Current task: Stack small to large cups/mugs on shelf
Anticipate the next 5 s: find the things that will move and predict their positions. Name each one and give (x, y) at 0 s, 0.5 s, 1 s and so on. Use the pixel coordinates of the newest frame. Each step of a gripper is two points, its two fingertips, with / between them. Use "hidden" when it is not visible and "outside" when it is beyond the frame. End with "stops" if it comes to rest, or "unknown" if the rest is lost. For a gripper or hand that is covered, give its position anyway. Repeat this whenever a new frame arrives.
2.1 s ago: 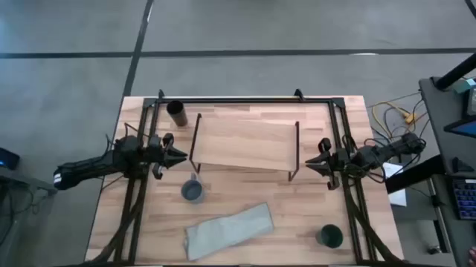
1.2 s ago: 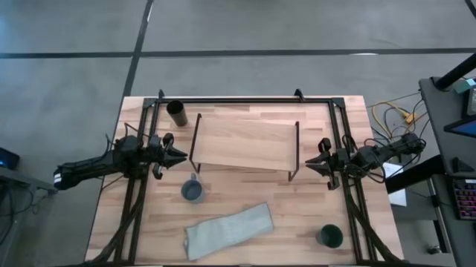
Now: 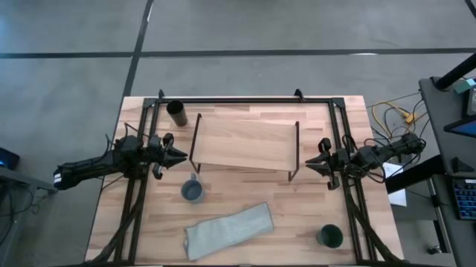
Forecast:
robot's left gripper: (187, 156)/(186, 159) (187, 156)/(186, 159) (187, 154)/(186, 157) (171, 143)/(169, 146) (175, 138)/(173, 141) (177, 121)/(176, 125) (176, 108)/(176, 111) (171, 106)/(171, 110) (167, 106)/(166, 109) (176, 123)/(176, 126) (171, 122)/(172, 125)
robot's right gripper: (306, 165)/(305, 162) (306, 165)/(305, 162) (306, 165)/(305, 162) (306, 164)/(306, 162) (307, 151)/(306, 150) (307, 151)/(306, 151) (322, 143)/(321, 142) (313, 137)/(313, 135) (305, 143)/(306, 135) (296, 152)/(297, 143) (288, 155)/(290, 147)

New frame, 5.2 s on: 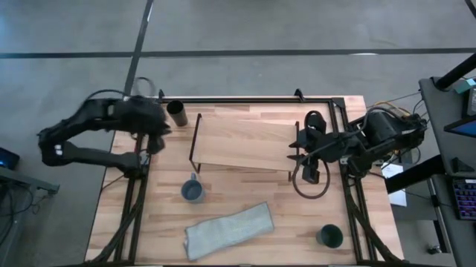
blue-grey mug: (193, 190) (193, 190) (193, 190) (193, 190) (193, 190) (194, 188) (195, 180) (197, 172) (207, 156) (223, 154) (231, 156)
robot's left gripper: (176, 130)/(177, 134) (174, 157)/(175, 159) (177, 171)/(178, 174) (184, 181)/(186, 183) (187, 184)/(189, 186) (188, 185)/(189, 187) (191, 189)/(191, 189) (188, 169)/(188, 169) (201, 146)/(201, 146) (221, 140)/(221, 140) (235, 144)/(235, 144)
robot's right gripper: (288, 156)/(289, 147) (287, 157)/(289, 148) (287, 157)/(289, 148) (287, 157)/(289, 148) (287, 157)/(289, 148) (287, 157)/(289, 148) (287, 157)/(289, 148) (287, 157)/(289, 148) (287, 156)/(288, 148) (287, 156)/(288, 147) (274, 158)/(273, 149)

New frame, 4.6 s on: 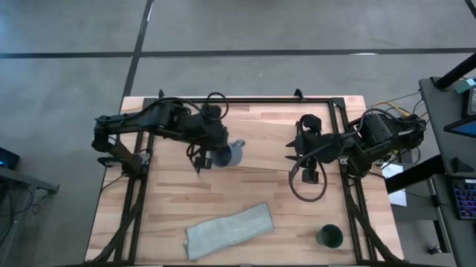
blue-grey mug: (227, 154) (232, 156) (237, 158) (242, 159) (243, 157) (245, 155) (246, 153) (264, 150) (264, 142) (266, 143) (269, 144)
robot's left gripper: (226, 143)/(226, 143) (237, 144)/(237, 144) (238, 146)/(238, 146) (239, 145)/(239, 145) (239, 145)/(239, 145) (239, 139)/(239, 139) (237, 122)/(237, 128) (233, 111)/(233, 118) (226, 109)/(227, 116) (219, 107)/(220, 113) (219, 106)/(221, 112)
robot's right gripper: (285, 155)/(285, 146) (272, 157)/(271, 147) (260, 153)/(259, 144) (254, 154)/(254, 145) (254, 149)/(254, 146) (254, 147)/(254, 144) (258, 140)/(259, 138) (272, 126)/(272, 126) (275, 120)/(275, 120) (282, 123)/(282, 123) (290, 124)/(290, 124)

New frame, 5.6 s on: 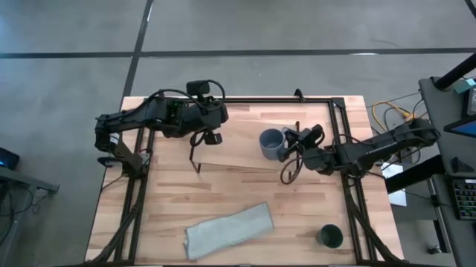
robot's left gripper: (221, 103)/(223, 109) (222, 103)/(223, 110) (222, 103)/(223, 110) (222, 103)/(223, 109) (222, 103)/(223, 109) (222, 103)/(223, 109) (221, 102)/(223, 108) (221, 101)/(223, 107) (226, 106)/(228, 110) (244, 118)/(244, 118) (252, 131)/(252, 131)

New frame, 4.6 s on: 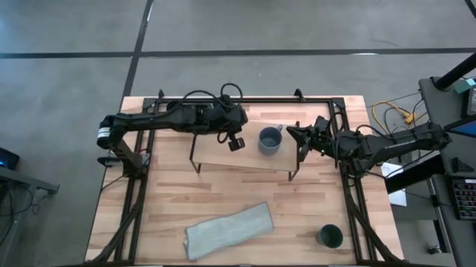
robot's left gripper: (245, 122)/(245, 122) (252, 132)/(252, 132) (258, 133)/(258, 133) (260, 135)/(260, 135) (265, 140)/(265, 140) (243, 132)/(243, 132) (231, 119)/(231, 119) (225, 108)/(228, 113) stops
robot's right gripper: (287, 128)/(287, 128) (287, 128)/(287, 128) (287, 128)/(287, 128) (287, 128)/(287, 128) (287, 127)/(287, 127) (292, 129)/(292, 129) (301, 129)/(302, 125) (315, 170)/(316, 166) (336, 203)/(338, 198) (335, 223)/(337, 217) (334, 227)/(336, 223)

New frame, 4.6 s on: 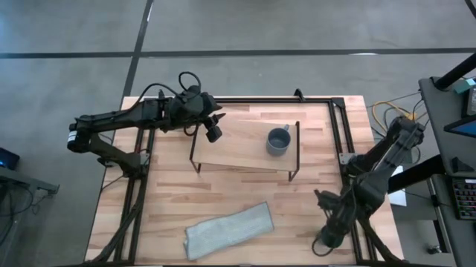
dark green cup: (329, 236) (329, 236) (329, 236) (329, 236) (327, 235) (312, 225) (279, 186) (255, 145) (249, 134) stops
robot's left gripper: (222, 107)/(225, 112) (222, 107)/(225, 112) (222, 107)/(225, 112) (222, 107)/(225, 112) (222, 107)/(225, 112) (222, 104)/(225, 109) (222, 101)/(225, 107) (217, 103)/(219, 108) (211, 105)/(214, 110) (229, 119)/(231, 124) (236, 123)/(238, 128)
robot's right gripper: (335, 225)/(337, 219) (333, 228)/(335, 224) (332, 230)/(333, 226) (332, 227)/(334, 223) (332, 226)/(332, 226) (321, 223)/(321, 223) (288, 175)/(288, 175) (260, 131)/(260, 131) (260, 125)/(261, 125) (258, 124)/(258, 124) (255, 125)/(255, 125)

